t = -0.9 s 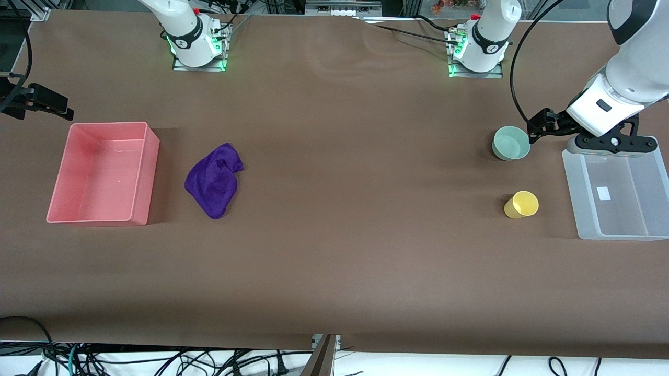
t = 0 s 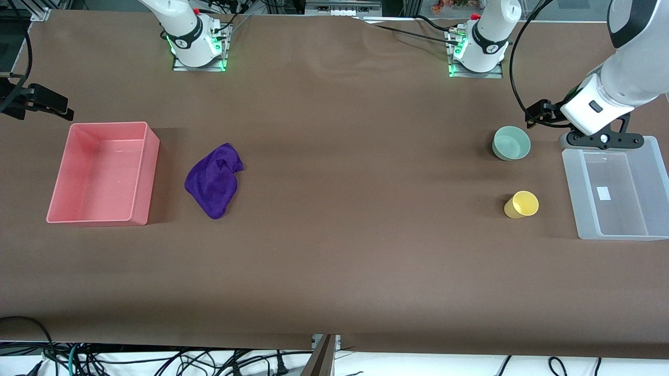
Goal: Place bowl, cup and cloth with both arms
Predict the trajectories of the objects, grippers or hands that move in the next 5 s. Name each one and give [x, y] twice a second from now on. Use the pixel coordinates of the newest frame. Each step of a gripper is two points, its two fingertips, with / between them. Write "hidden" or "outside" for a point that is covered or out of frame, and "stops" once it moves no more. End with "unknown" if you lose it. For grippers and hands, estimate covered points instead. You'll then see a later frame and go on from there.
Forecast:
green bowl: [511, 143] [511, 143] [511, 143] [511, 143] [511, 143] [523, 144] [585, 149] [617, 170] [619, 180] [616, 183] [612, 186]
purple cloth: [214, 181] [214, 181] [214, 181] [214, 181] [214, 181] [215, 181] [215, 180] [186, 173] [157, 167] [134, 162] [112, 157]
robot's left gripper: [530, 124]/[570, 126] [545, 120]/[580, 122] [529, 142]/[556, 153] [512, 146]/[532, 163] [512, 149]/[520, 160] [523, 160]/[524, 161] [593, 164]/[594, 164] [641, 183]/[642, 183] [623, 194]/[630, 200] [628, 188]/[653, 209] [554, 202]/[580, 212]
robot's right gripper: [25, 115]/[70, 116] [34, 124]/[77, 125] [91, 159]/[128, 157] [162, 185]/[193, 179] [196, 185]/[223, 177] [202, 173]/[225, 166] [210, 170]/[217, 168] [173, 161]/[174, 160] [104, 129]/[105, 129] [62, 127]/[63, 127] [88, 141]/[89, 140]

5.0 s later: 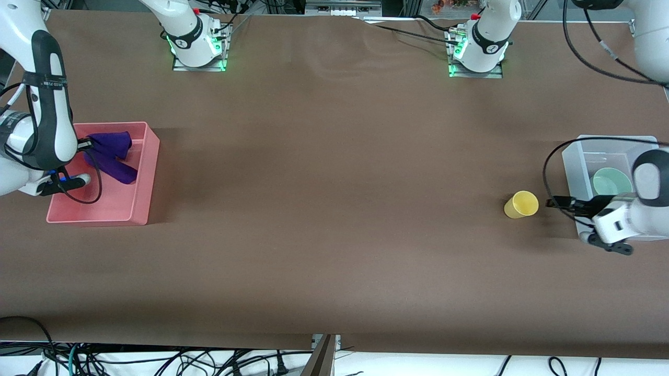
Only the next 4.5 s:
yellow cup: [522, 205] [522, 205] [529, 200] [564, 194] [619, 189] stops
robot's left gripper: [548, 203]/[574, 211] [526, 202]/[542, 204] [529, 202]/[530, 202] [601, 184]/[602, 184] [654, 189]/[655, 190] [636, 193]/[642, 195] [627, 182]/[657, 195] [577, 178]/[615, 191] [545, 162]/[583, 175] [539, 140]/[579, 146]
robot's right gripper: [88, 141]/[90, 140] [64, 148]/[87, 142] [46, 131]/[85, 121] [24, 125]/[69, 118] [11, 113]/[59, 107] [16, 109]/[62, 105] stops

